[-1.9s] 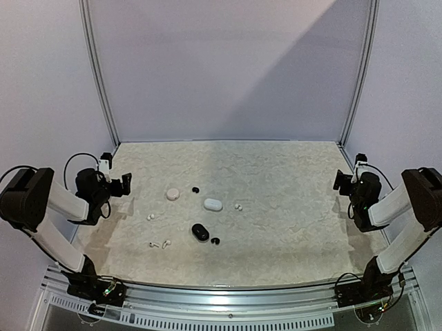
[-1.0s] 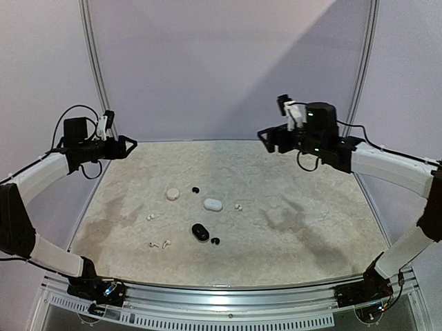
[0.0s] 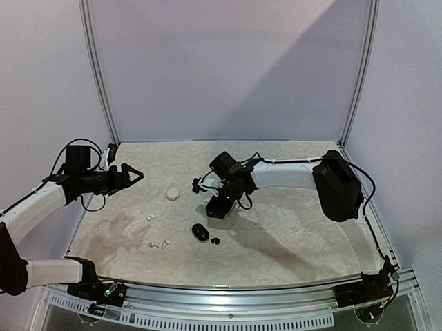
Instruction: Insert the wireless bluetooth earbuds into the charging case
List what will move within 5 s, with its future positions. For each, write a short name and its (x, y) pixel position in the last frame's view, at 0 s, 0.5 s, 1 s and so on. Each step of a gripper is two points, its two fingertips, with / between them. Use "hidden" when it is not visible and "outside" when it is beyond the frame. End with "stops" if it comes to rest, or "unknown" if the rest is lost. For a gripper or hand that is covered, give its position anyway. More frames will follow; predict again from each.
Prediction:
white charging case: hidden hidden (166, 156) (164, 156) (163, 158) (162, 163) (164, 167) (164, 169) (164, 170) (162, 170) (162, 175)
robot's left gripper: (129, 182)/(143, 175) (131, 182)/(143, 176) (147, 165)/(154, 163) (154, 155)/(157, 154) (156, 149)/(156, 149) (154, 155)/(155, 158) (158, 162)/(158, 167) (158, 171)/(157, 181) (159, 171)/(159, 176) (157, 170)/(157, 177) (156, 175)/(156, 183)
robot's right gripper: (210, 215)/(219, 199) (211, 207)/(215, 199) (169, 161)/(173, 148) (160, 158)/(163, 144) (159, 161)/(162, 147) (166, 178)/(172, 149) (164, 174)/(165, 166) (166, 175)/(167, 170) (167, 176)/(168, 171) (164, 176)/(168, 161) (165, 180)/(169, 165)

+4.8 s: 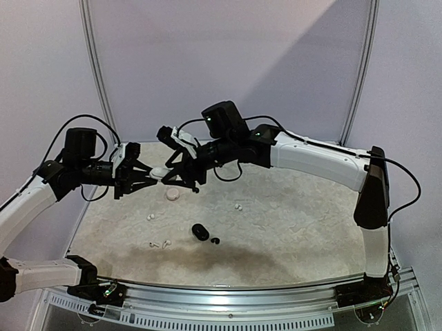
white charging case: (162, 173) (163, 180) (166, 189) (168, 188) (168, 185) (168, 187) (171, 183) (172, 183) (173, 186) stops
robot's left gripper: (156, 174)/(156, 182) (156, 183)/(156, 190) (160, 188)/(160, 195) (162, 187)/(162, 192) (162, 186)/(162, 191) (162, 187)/(162, 192) (164, 190)/(165, 201) (164, 182)/(166, 192) (167, 186)/(168, 192) (169, 186)/(170, 196) (170, 188)/(171, 198)
robot's right gripper: (165, 179)/(169, 164) (168, 175)/(173, 160) (169, 174)/(174, 159) (185, 148)/(194, 136) (169, 185)/(173, 170) (172, 191)/(173, 186) stops

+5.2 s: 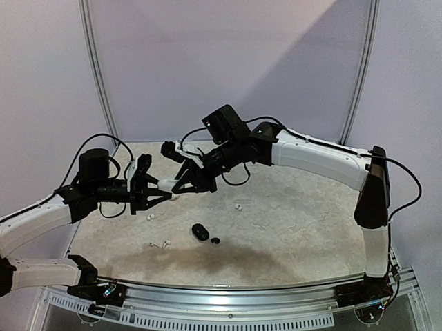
robot's right gripper: (175, 190)/(175, 184) (175, 190)/(175, 184) (174, 189)/(174, 183) (173, 189)/(174, 176) (171, 186)/(173, 174) (173, 183)/(175, 171) (174, 176)/(177, 163) (222, 151)/(231, 150) (240, 197)/(245, 195) (241, 205)/(245, 202) (238, 207)/(242, 204)

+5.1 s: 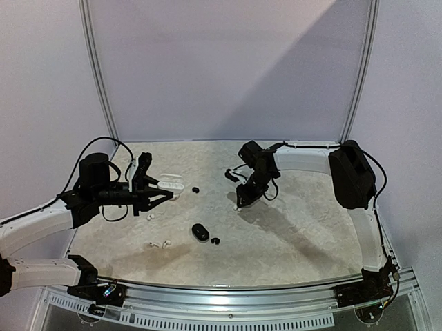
white charging case: (171, 185) (171, 185) (171, 187) (172, 190) (172, 191) (172, 193) (173, 198) (174, 203) (176, 207) stops
white earbud: (237, 208) (235, 209) (232, 202) (228, 195) (212, 183) (189, 172) (179, 173) (172, 179) (168, 197) (168, 208) (169, 208)
robot's left gripper: (171, 189)/(172, 194) (171, 189)/(172, 195) (171, 190)/(172, 196) (171, 191)/(172, 197) (173, 195)/(173, 202) (174, 194)/(174, 202) (173, 198)/(172, 206) (176, 206)/(175, 215) (178, 211)/(177, 220) stops
robot's right gripper: (238, 207)/(242, 205) (235, 211)/(239, 208) (234, 216)/(236, 214) (233, 211)/(234, 210) (214, 182)/(214, 182) (189, 175)/(189, 174) (175, 174)/(175, 173) (174, 186)/(174, 185) (168, 198)/(168, 197) (172, 212)/(172, 210) (176, 214)/(176, 212)

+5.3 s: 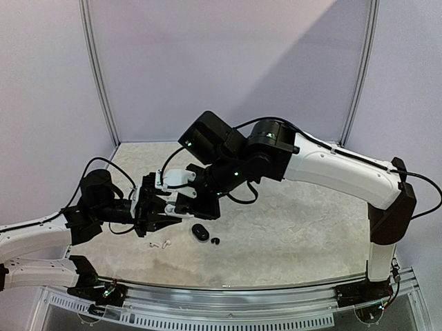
white earbud: (171, 209) (171, 208) (172, 208) (170, 208) (169, 207) (169, 207) (169, 207) (168, 207) (168, 206) (168, 202) (168, 198)
robot's right gripper: (177, 212)/(177, 211) (179, 210)/(179, 209) (178, 214)/(178, 207) (174, 212)/(174, 204) (173, 213)/(174, 203) (174, 211)/(174, 201) (173, 207)/(173, 204) (173, 208)/(173, 207) (174, 208)/(174, 207) (172, 203)/(172, 202) (171, 201)/(171, 200)

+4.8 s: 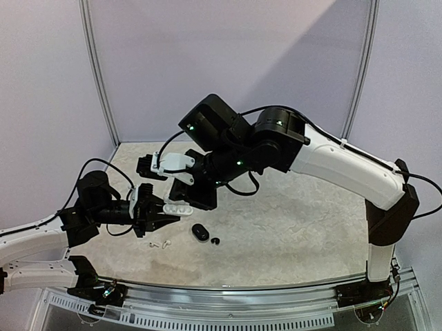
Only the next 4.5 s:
white charging case: (178, 208) (178, 212) (178, 212) (177, 213) (176, 216) (176, 217) (177, 217) (177, 217) (174, 201) (168, 173)
white earbud: (168, 198) (169, 198) (178, 195) (184, 197) (184, 213) (183, 218) (182, 220) (182, 220) (180, 203) (176, 173)
robot's left gripper: (179, 209)/(179, 217) (179, 214)/(179, 222) (179, 210)/(179, 219) (179, 215)/(178, 224) (178, 217)/(178, 226) (178, 218)/(177, 227) (179, 219)/(178, 228) (179, 218)/(178, 227) (179, 212)/(179, 221) (172, 181)/(172, 187)
robot's right gripper: (171, 199)/(171, 198) (173, 199)/(173, 198) (186, 183)/(186, 182) (184, 202)/(184, 202) (188, 215)/(188, 214) (186, 219)/(186, 218) (185, 221)/(185, 220) (187, 224)/(186, 218) (178, 210)/(178, 202) (198, 186)/(209, 166)

